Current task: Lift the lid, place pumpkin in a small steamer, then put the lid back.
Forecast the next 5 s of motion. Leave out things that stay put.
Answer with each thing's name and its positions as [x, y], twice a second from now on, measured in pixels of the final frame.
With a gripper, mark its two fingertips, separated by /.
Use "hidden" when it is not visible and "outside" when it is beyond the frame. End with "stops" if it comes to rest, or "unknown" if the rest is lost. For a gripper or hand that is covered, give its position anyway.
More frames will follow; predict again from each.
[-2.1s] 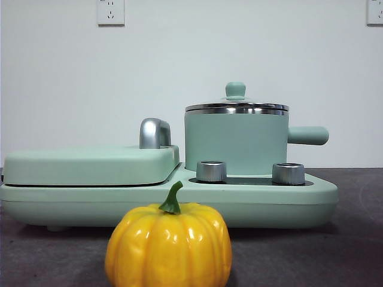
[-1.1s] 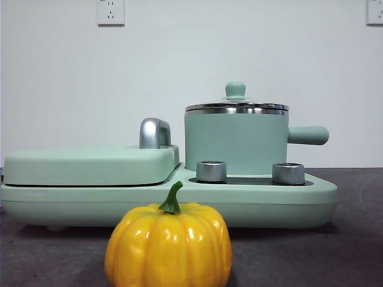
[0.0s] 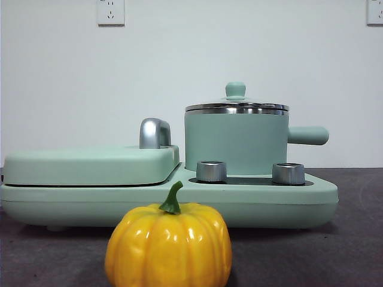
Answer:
left gripper: outside outside [44, 20]/[52, 8] [75, 20]/[84, 9] [123, 20]/[135, 9] [175, 42]/[191, 34] [214, 68]/[231, 62] [229, 82]/[247, 77] [231, 95]/[249, 91] [234, 96]/[248, 93] [234, 92]/[247, 90]
right gripper: outside outside [348, 23]/[360, 28] [350, 27]/[363, 32] [353, 35]/[368, 39] [353, 35]/[369, 40] [351, 33]/[366, 39] stops

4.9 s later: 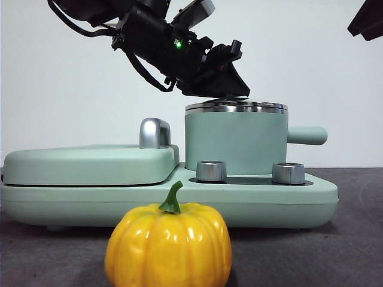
glass lid with green knob: [236, 100] [228, 81] [212, 41] [158, 20] [105, 26] [77, 24] [74, 23] stops
yellow pumpkin: [168, 246] [168, 246] [168, 246] [168, 246] [168, 246] [168, 246] [168, 246] [168, 246] [168, 246] [168, 245] [178, 161]
left gripper: [235, 95]/[248, 93] [227, 70]/[239, 67] [210, 24]/[222, 20] [161, 6]/[173, 5] [115, 9]/[128, 5] [88, 8]/[101, 4] [85, 8]/[98, 4] stops
right gripper: [351, 33]/[366, 39] [351, 33]/[366, 39] [350, 33]/[365, 39] [336, 26]/[348, 35] [305, 41]/[315, 53] [242, 80]/[256, 92] [188, 147]/[198, 154] [156, 215]/[197, 203] [146, 266]/[202, 240] [148, 268]/[202, 242] [154, 149]/[210, 146]

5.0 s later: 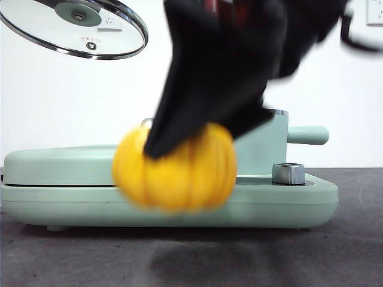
glass lid with green knob: [74, 23] [74, 23] [74, 23] [74, 23] [74, 23] [74, 23] [74, 23] [74, 23] [74, 23] [74, 23] [82, 27]
yellow pumpkin: [175, 165] [251, 63] [247, 25] [232, 62] [226, 99] [226, 122] hidden hidden hidden hidden hidden
left gripper: [85, 8]/[98, 4] [85, 8]/[98, 4] [85, 8]/[98, 4] [85, 8]/[98, 4] [85, 8]/[98, 4] [85, 8]/[98, 4] [85, 8]/[98, 4] [85, 8]/[98, 4] [85, 8]/[98, 4] [85, 8]/[98, 4] [93, 12]/[106, 8]
right gripper: [151, 153]/[206, 149] [223, 48]/[291, 54] [222, 11]/[277, 23] [211, 57]/[256, 60] [206, 97]/[248, 95] [206, 120]/[247, 118] [209, 137]/[252, 134] [211, 120]/[252, 121] [214, 85]/[251, 90] [252, 51]/[290, 60] [293, 4]/[335, 20]

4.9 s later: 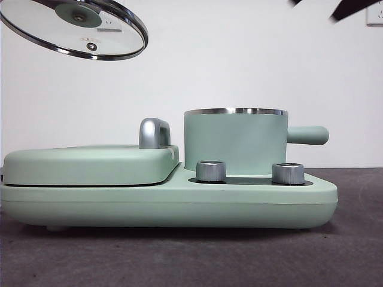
glass lid with green knob: [74, 25] [104, 34] [166, 39] [204, 61] [221, 90] [229, 91] [235, 94] [236, 101] [237, 102] [235, 102] [232, 99]
left gripper: [85, 9]/[98, 5] [113, 19]/[127, 14] [167, 24]/[182, 18] [202, 50]/[217, 44] [218, 83]/[234, 78] [226, 83]/[241, 78] [232, 86]/[247, 81] [233, 96]/[249, 91] [233, 97]/[250, 92] [232, 96]/[248, 91] [229, 93]/[245, 89]

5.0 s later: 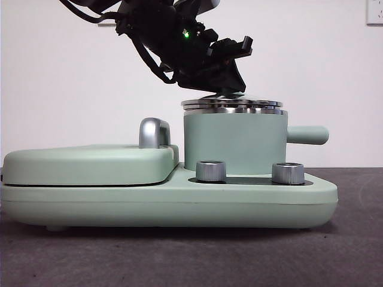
left gripper: [229, 93]/[245, 89] [230, 94]/[247, 90] [229, 94]/[246, 90] [207, 66]/[230, 57] [153, 57]/[180, 42] [75, 44]/[104, 26] [45, 35]/[58, 26] [40, 28]/[45, 22] [36, 23]/[41, 17] outside outside
right gripper: outside outside outside outside outside [291, 9]/[332, 32] [306, 25]/[323, 34] [313, 30]/[319, 34] stops

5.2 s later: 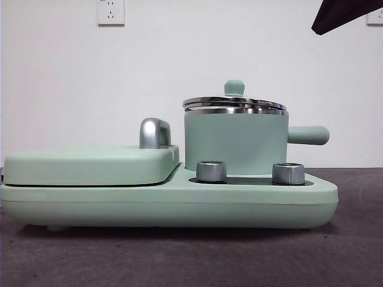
right gripper: [314, 30]/[320, 33] [321, 24]/[327, 28] [335, 13]/[341, 17] outside outside outside outside outside outside outside outside

